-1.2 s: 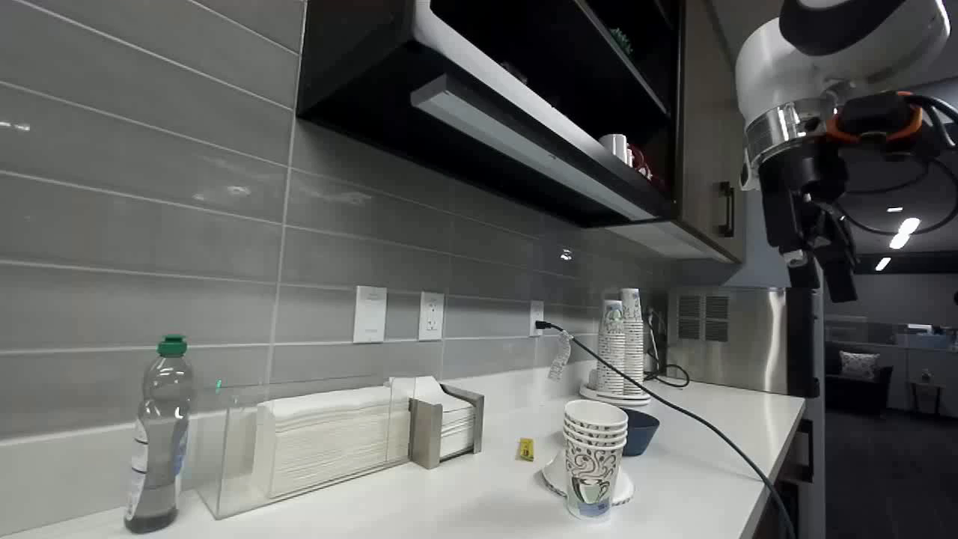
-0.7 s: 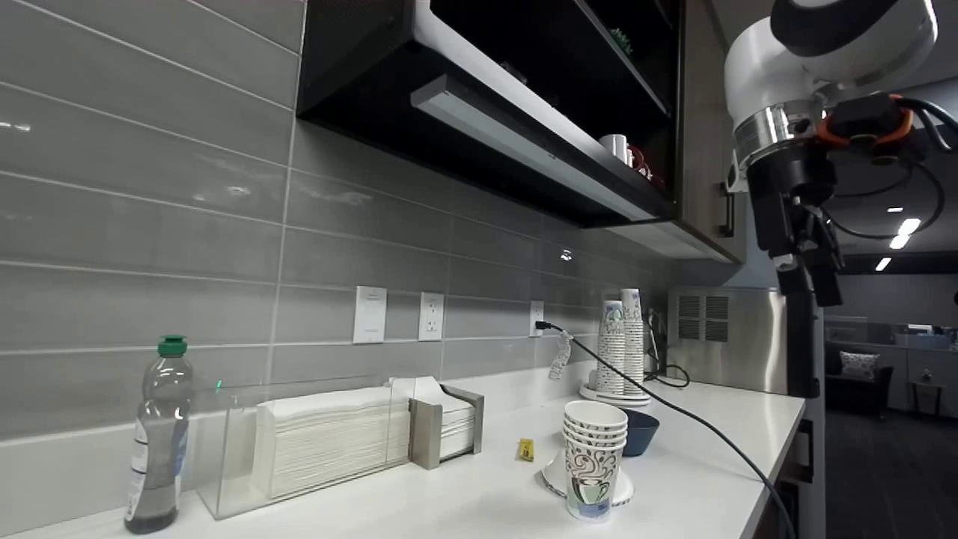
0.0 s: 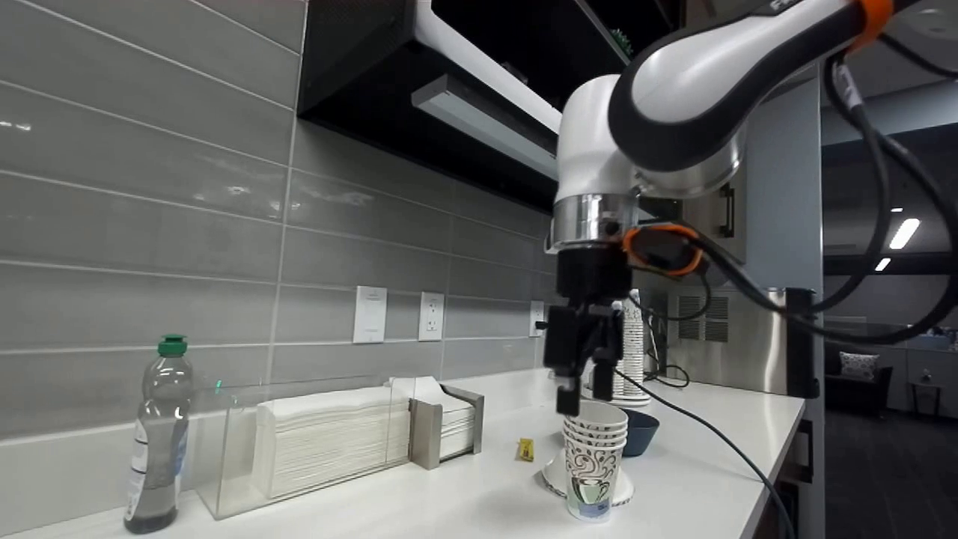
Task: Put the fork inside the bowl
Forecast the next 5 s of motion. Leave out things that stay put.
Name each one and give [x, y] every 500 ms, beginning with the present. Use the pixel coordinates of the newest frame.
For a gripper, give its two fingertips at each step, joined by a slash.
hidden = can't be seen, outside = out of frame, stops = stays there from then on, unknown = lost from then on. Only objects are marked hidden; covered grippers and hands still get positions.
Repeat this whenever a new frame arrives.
pale plastic fork: hidden hidden hidden hidden hidden hidden hidden [369, 485] [429, 433] [489, 381] [572, 363]
gripper: [602, 397]/[569, 410] [554, 431]/[520, 452] [456, 490]/[411, 523] outside outside outside outside [366, 480]/[360, 484] [447, 398]/[441, 399] [483, 381]/[477, 381] [577, 359]/[571, 358]

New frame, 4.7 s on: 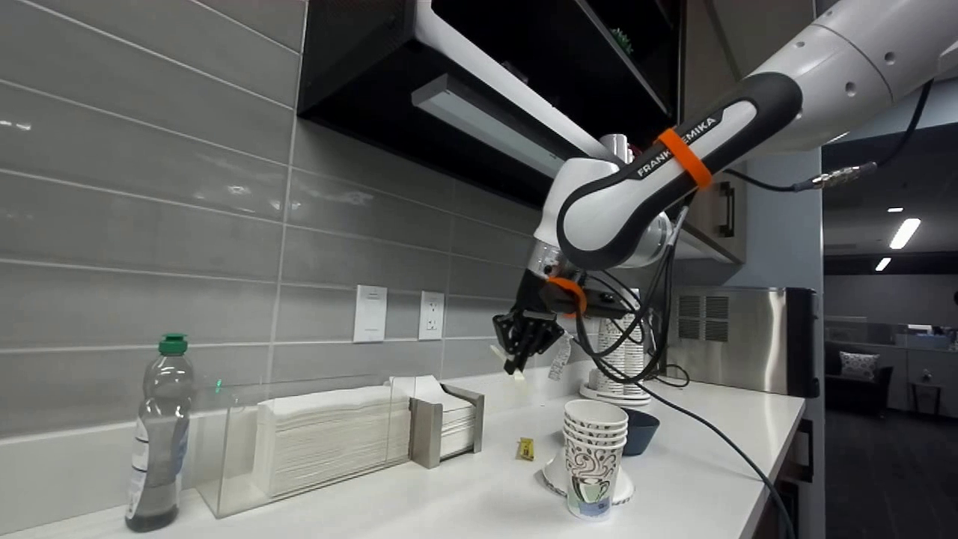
pale plastic fork: [509, 364] [598, 364] [616, 383] [618, 391] [611, 391] [605, 390] [603, 396] hidden hidden hidden hidden
gripper: [514, 371]/[508, 371] [603, 362]/[598, 362] [627, 388]/[622, 389] [615, 387]/[610, 387] [602, 395]/[597, 394] [614, 393]/[610, 393] [604, 397]/[600, 397] [614, 407]/[609, 407] [618, 416]/[609, 416] [634, 392]/[609, 392] [670, 376]/[641, 372]

